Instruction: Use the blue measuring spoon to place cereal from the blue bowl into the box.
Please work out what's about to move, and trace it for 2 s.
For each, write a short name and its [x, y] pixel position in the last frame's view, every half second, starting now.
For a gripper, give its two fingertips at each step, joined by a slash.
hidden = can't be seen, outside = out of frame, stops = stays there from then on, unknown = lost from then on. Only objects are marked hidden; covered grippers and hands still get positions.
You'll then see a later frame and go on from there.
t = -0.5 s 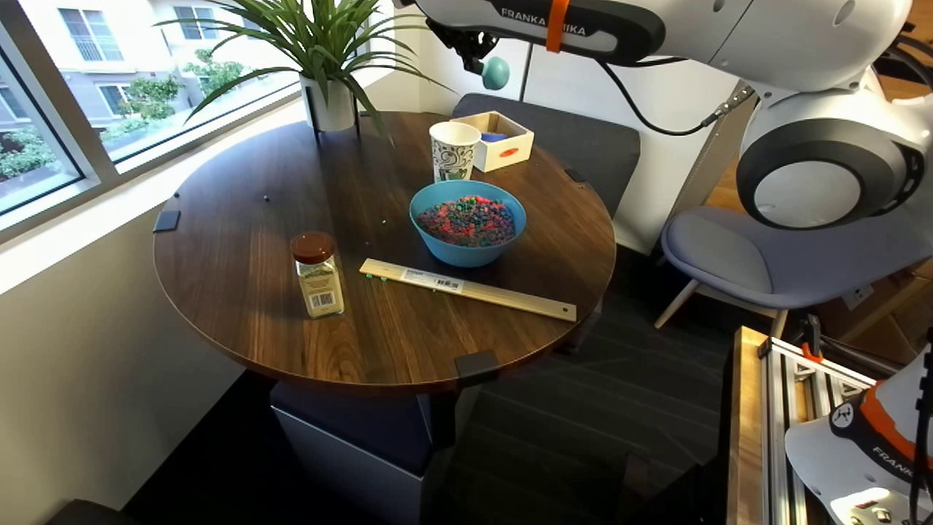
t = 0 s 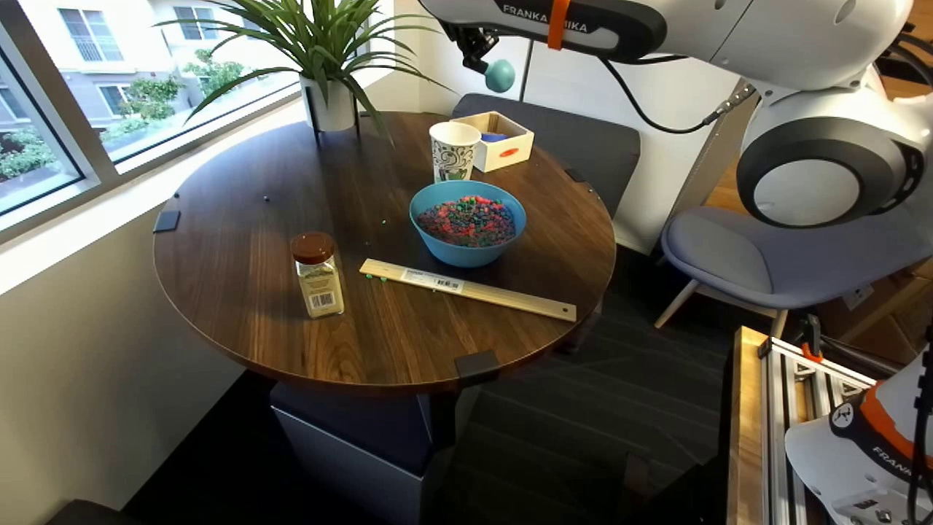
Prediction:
blue measuring spoon: [493, 71] [501, 92] [501, 105] [490, 108] [475, 124]
gripper: [473, 59]/[476, 61] [487, 79]/[489, 82] [480, 83]/[481, 86] [470, 84]/[470, 87] [468, 78]/[470, 94]

